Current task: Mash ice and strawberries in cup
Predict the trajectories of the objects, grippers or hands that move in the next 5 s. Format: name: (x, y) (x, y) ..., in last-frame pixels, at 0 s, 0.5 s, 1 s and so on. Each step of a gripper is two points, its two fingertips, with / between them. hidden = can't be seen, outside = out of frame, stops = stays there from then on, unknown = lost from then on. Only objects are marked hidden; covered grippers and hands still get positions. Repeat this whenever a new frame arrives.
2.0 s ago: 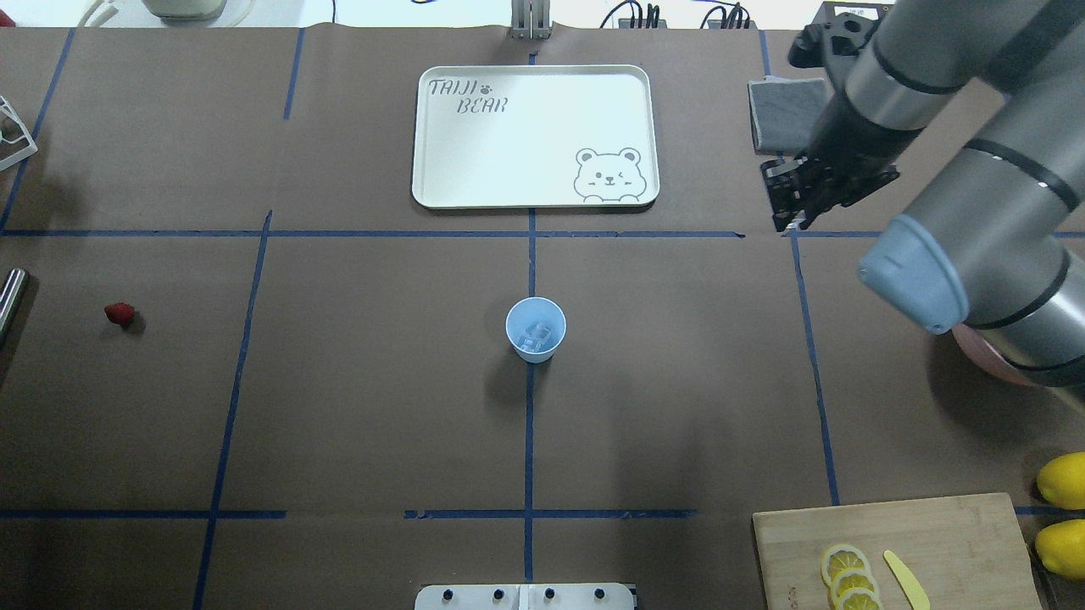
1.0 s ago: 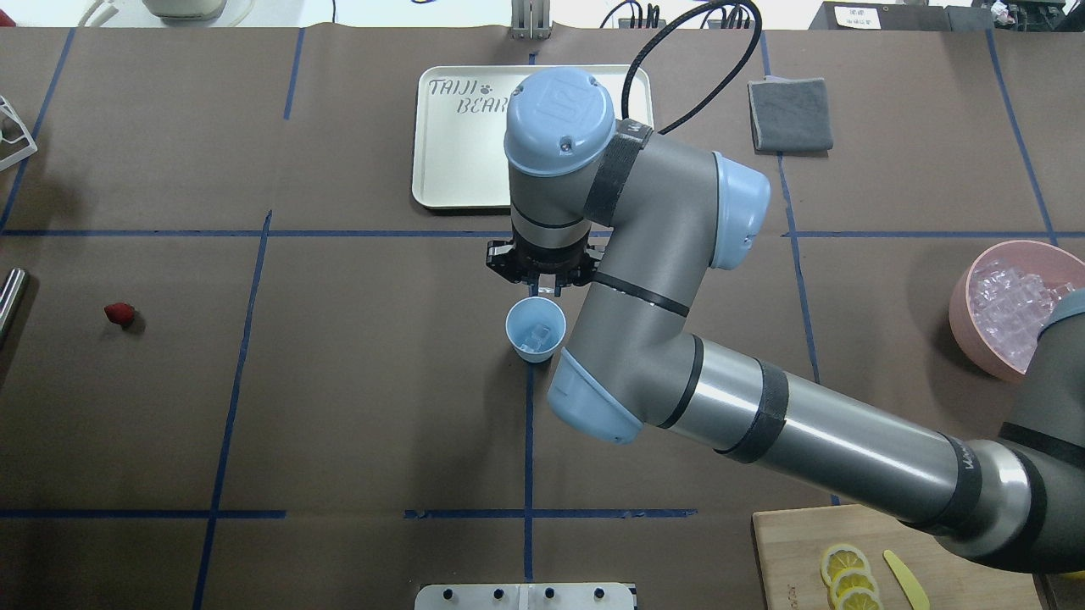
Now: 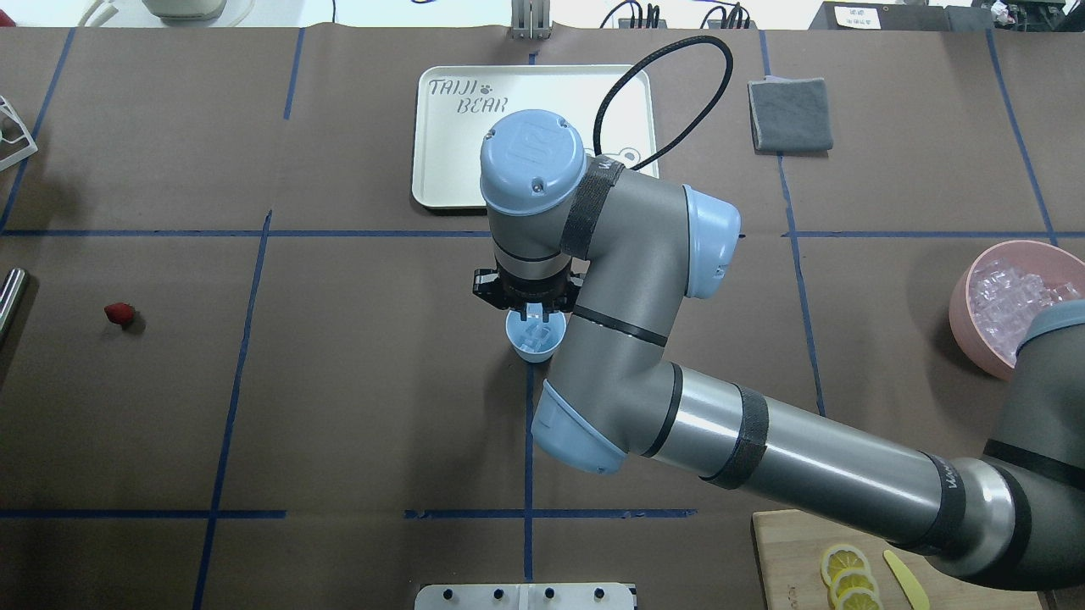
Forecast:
robot's left gripper: outside outside outside outside outside outside (24, 296)/(92, 293) (69, 297)/(133, 294) (86, 293)/(148, 291) (102, 304)/(162, 302) (105, 308)/(159, 306)
robot's right gripper: (526, 315)/(543, 315) (505, 311)/(556, 314) (493, 308)/(563, 311) (492, 291)/(564, 295) (547, 230)/(621, 237) (704, 161)/(776, 160) (918, 133)/(985, 123) (1061, 151)/outside (1083, 156)/outside stops

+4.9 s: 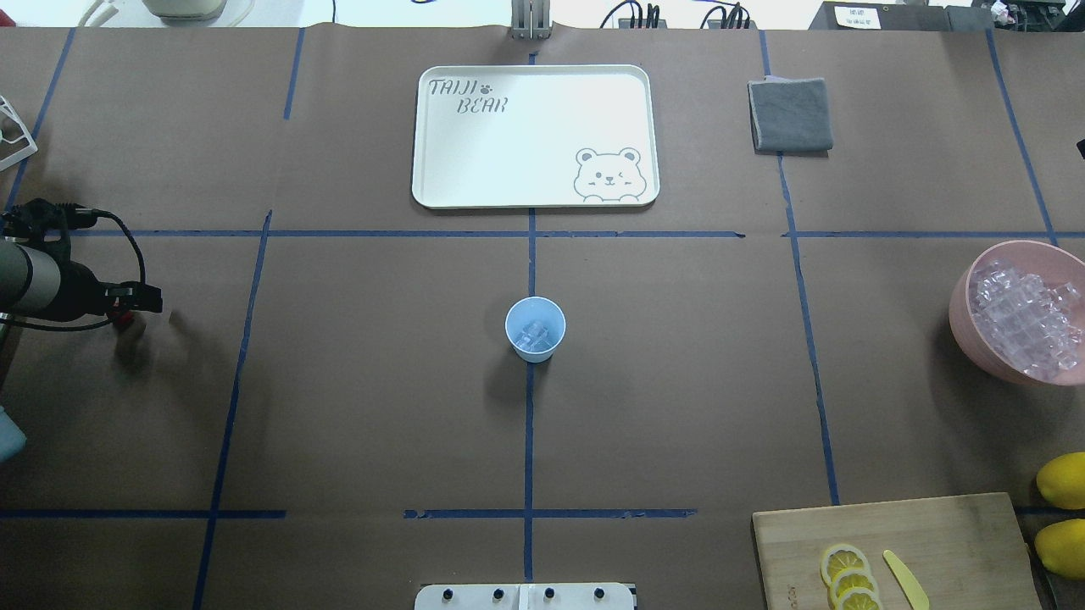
red strawberry: (120, 313) (120, 313) (125, 308) (167, 279) (297, 265) (428, 260) (494, 305) (532, 324) (534, 327) (524, 332) (524, 332)
robot's left gripper: (105, 307)/(160, 305) (113, 310)/(147, 309) (121, 304)/(142, 304) (156, 279)/(180, 278) (291, 246)/(314, 241) (422, 264)/(445, 256) (486, 309)/(509, 301) (522, 327)/(544, 320) (524, 329)/(546, 323) (508, 328)/(556, 314) (481, 314)/(548, 295)
robot's right gripper: (1083, 152)/outside (1082, 151)/outside (1083, 150)/outside outside outside outside outside outside stops

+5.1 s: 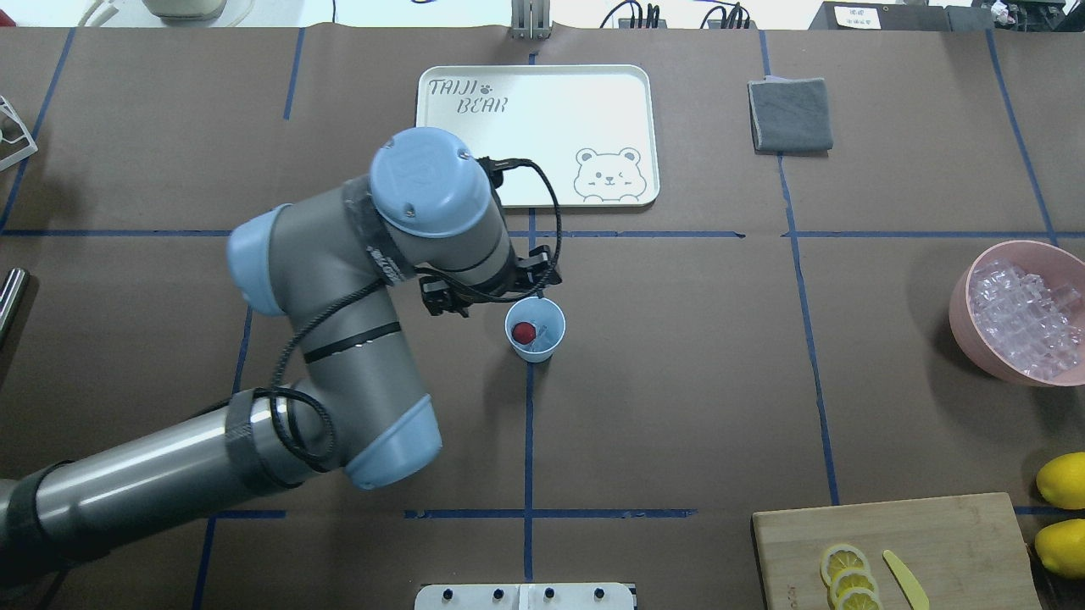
robot's left gripper: (468, 309)/(536, 292) (338, 282)/(409, 276) (144, 255)/(216, 262) (5, 252)/(75, 264) outside/(45, 283) outside/(30, 298) outside/(29, 303) stops

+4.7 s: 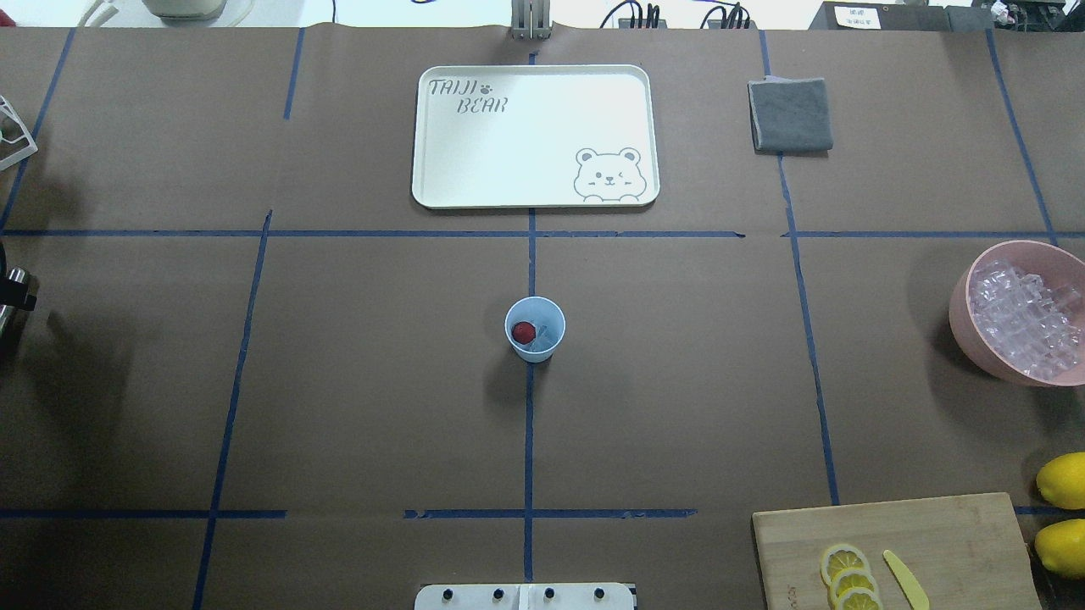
steel muddler with black tip: (2, 322) (2, 322) (2, 322) (2, 322) (0, 321) (3, 300) (0, 213) hidden (130, 85) (280, 101) (385, 153)
robot's left gripper: outside/(31, 304) outside/(32, 304) outside/(32, 306) outside/(31, 307) (1, 306)/(19, 307) (7, 282)/(25, 284) outside/(5, 183) outside/(1, 67) (101, 13)/(126, 18) (256, 30)/(282, 38) (384, 121)/(408, 132)

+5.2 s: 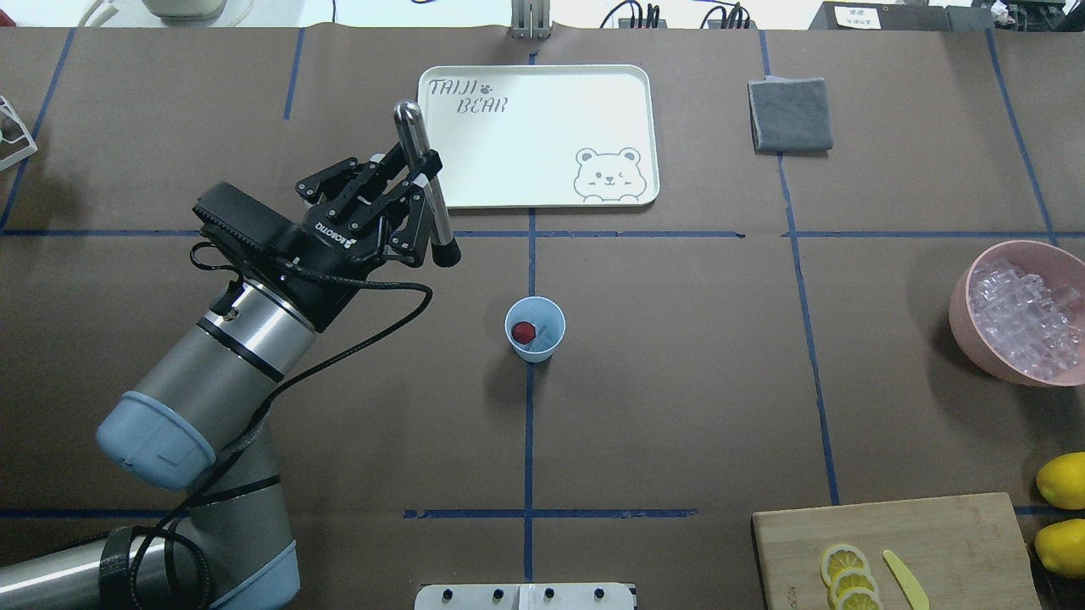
steel muddler with black tip: (429, 185) (491, 221) (513, 243) (524, 262) (527, 274) (528, 277) (529, 279) (531, 255) (506, 196) (437, 180) (348, 196)
robot's left gripper: (415, 144)/(438, 155) (484, 183)/(504, 197) (517, 204)/(536, 217) (517, 228)/(534, 241) (520, 239)/(538, 251) (521, 243)/(538, 255) (522, 244)/(540, 256) (523, 219)/(542, 231) (498, 156)/(520, 169) (451, 130)/(472, 137) (328, 141)/(343, 142)

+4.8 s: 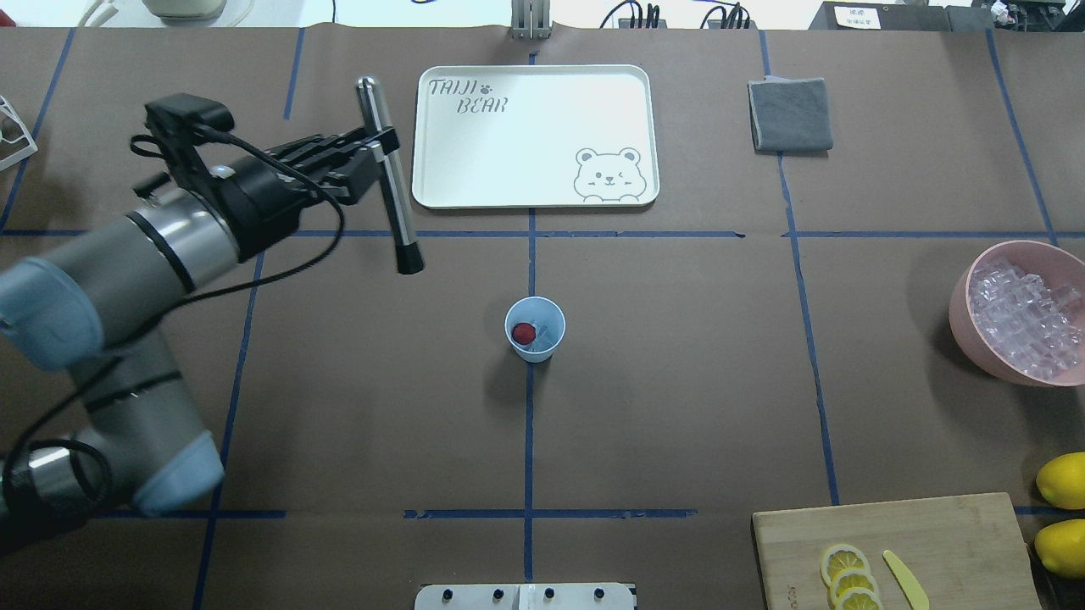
steel muddler with black tip: (390, 176) (288, 226) (161, 260) (87, 293) (43, 324) (15, 342) (5, 346) stops
robot's left gripper: (380, 131)/(397, 135) (277, 181)/(291, 179) (152, 224)/(166, 217) (85, 257)/(100, 251) (49, 289)/(66, 287) (9, 309)/(27, 309) outside/(11, 320) outside/(8, 324) outside/(13, 325) outside/(0, 320) outside

